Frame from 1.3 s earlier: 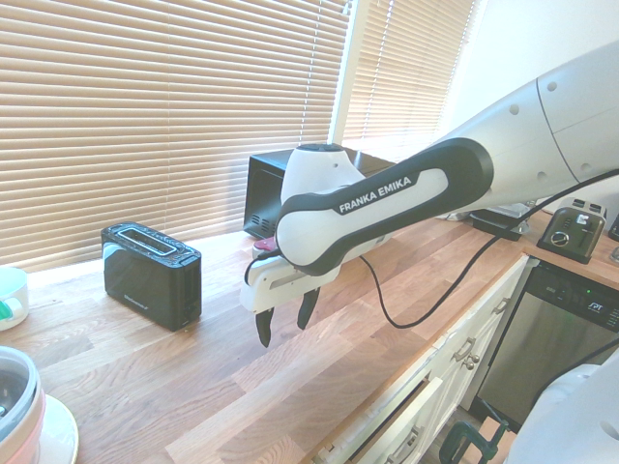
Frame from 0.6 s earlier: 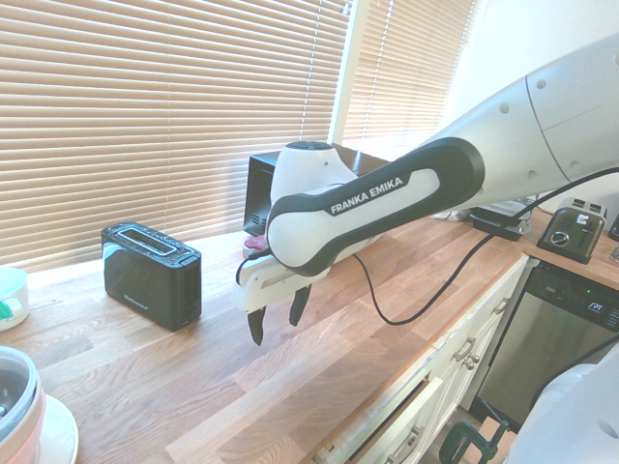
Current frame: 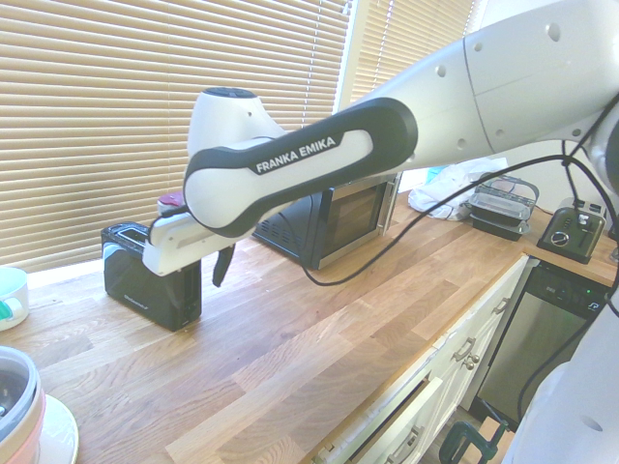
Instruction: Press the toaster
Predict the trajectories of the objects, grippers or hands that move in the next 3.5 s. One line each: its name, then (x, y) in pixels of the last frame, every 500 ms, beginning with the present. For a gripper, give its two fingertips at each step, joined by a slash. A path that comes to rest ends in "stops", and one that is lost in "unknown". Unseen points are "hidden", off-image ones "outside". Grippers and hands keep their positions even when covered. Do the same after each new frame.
robot gripper: (178, 304)/(217, 286) (174, 277)/(212, 263) (173, 268)/(210, 255) (176, 266)/(208, 254) (183, 262)/(201, 255) (190, 258)/(194, 256) (192, 269)/(195, 267) (193, 279)/(196, 277)

